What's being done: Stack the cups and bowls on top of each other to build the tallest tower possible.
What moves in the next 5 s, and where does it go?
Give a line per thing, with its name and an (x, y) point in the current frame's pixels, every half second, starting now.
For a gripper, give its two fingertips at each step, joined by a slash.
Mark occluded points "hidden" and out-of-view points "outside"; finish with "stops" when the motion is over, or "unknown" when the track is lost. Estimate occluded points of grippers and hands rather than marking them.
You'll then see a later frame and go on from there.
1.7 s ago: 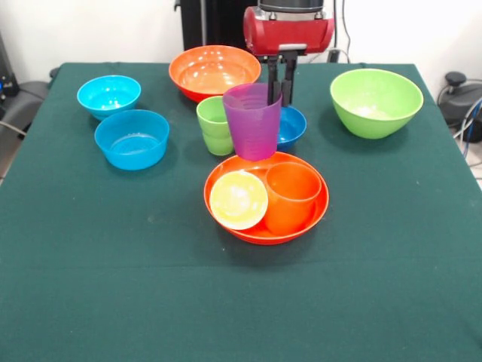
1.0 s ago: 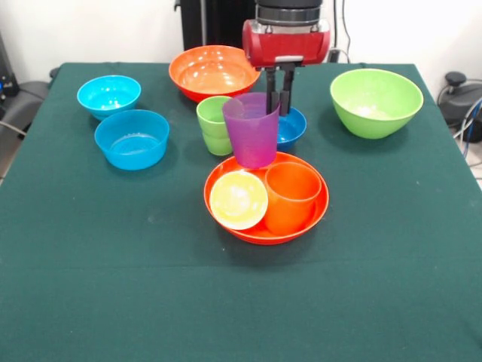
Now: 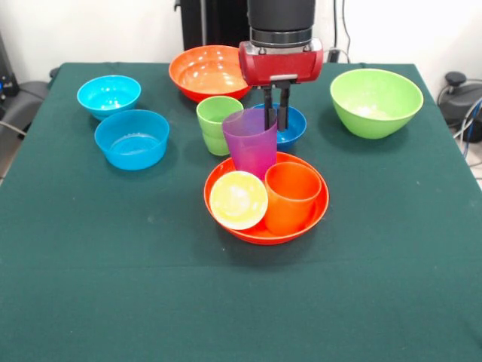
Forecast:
purple translucent cup: (251, 144) (257, 146) (259, 149) (258, 156) (254, 163) (252, 166) (254, 169) stops
gripper: (279, 130)/(279, 130) (287, 132)/(287, 132) (287, 135)/(287, 135) (287, 147)/(287, 147) (281, 155)/(281, 155) (277, 158)/(277, 158) (284, 161)/(284, 161) (288, 161)/(281, 162) (301, 161)/(272, 166) (302, 153)/(273, 158) (293, 128)/(261, 132)

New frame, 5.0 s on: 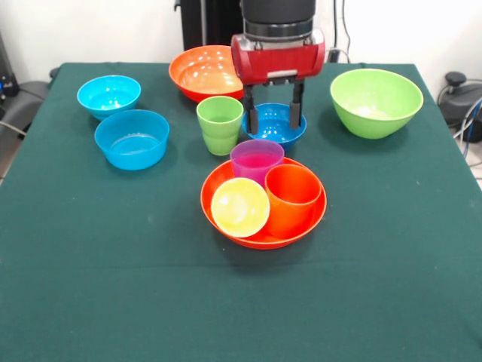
gripper: (293, 129)/(262, 133) (295, 129)/(260, 133) (309, 135)/(269, 139) (326, 140)/(282, 145) (333, 168)/(287, 175) (317, 194)/(272, 200) (291, 188)/(247, 194) (251, 193)/(206, 197) (233, 209)/(186, 213) (237, 220)/(194, 225) (240, 224)/(198, 229)

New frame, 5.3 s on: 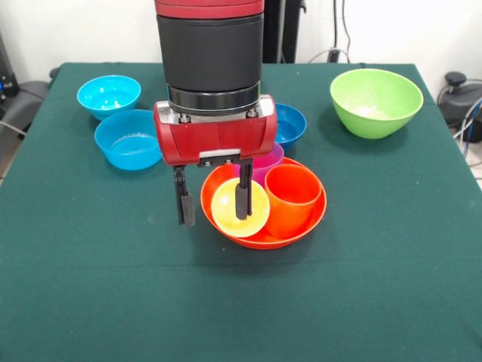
gripper: (239, 215)/(198, 220) (237, 206)/(198, 211) (236, 206)/(197, 210) (235, 194)/(197, 199) (233, 186)/(196, 191) (231, 184)/(194, 189) (227, 185)/(190, 189) (214, 184)/(177, 189) (214, 192)/(176, 197) (220, 201)/(180, 206) (225, 200)/(186, 205)

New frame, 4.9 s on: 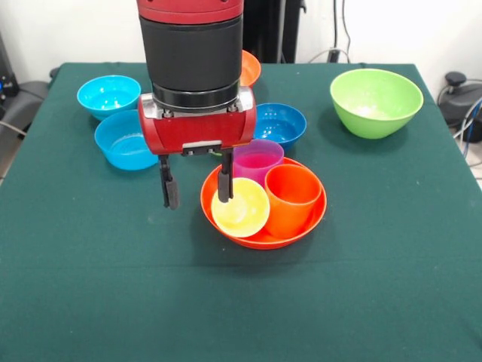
gripper: (222, 200)/(183, 205) (232, 200)/(195, 205) (240, 201)/(203, 206) (240, 201)/(204, 206) (236, 200)/(201, 205) (229, 199)/(194, 204) (224, 199)/(188, 203) (224, 199)/(189, 203) (225, 200)/(189, 205) (229, 204)/(194, 209) (235, 205)/(201, 210)

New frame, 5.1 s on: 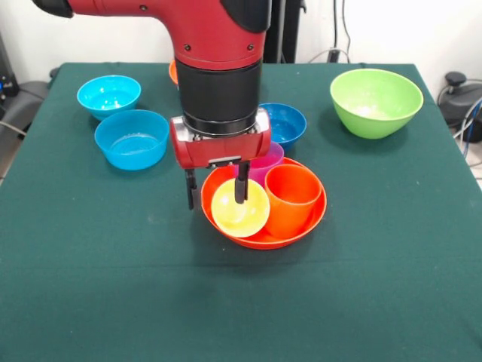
gripper: (236, 204)/(203, 209) (247, 179)/(215, 185) (248, 172)/(215, 177) (242, 175)/(208, 179) (226, 200)/(190, 204) (214, 219)/(176, 223) (217, 219)/(179, 223) (191, 204)/(153, 207) (159, 168)/(119, 169) (138, 151)/(97, 151) (143, 137)/(104, 138)

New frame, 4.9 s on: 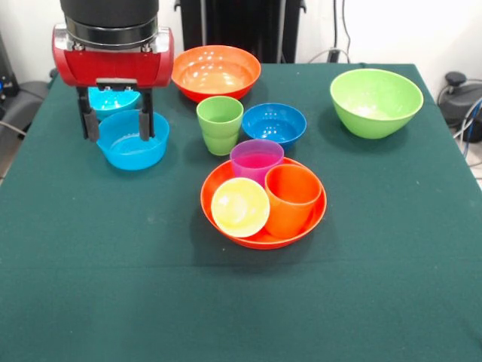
gripper: (143, 138)/(103, 138) (164, 112)/(127, 113) (168, 103)/(132, 104) (153, 106)/(118, 106) (140, 112)/(104, 111) (153, 110)/(117, 111) (186, 107)/(153, 110) (184, 106)/(152, 108) (124, 95)/(91, 93) (63, 61)/(29, 53) (28, 35)/outside

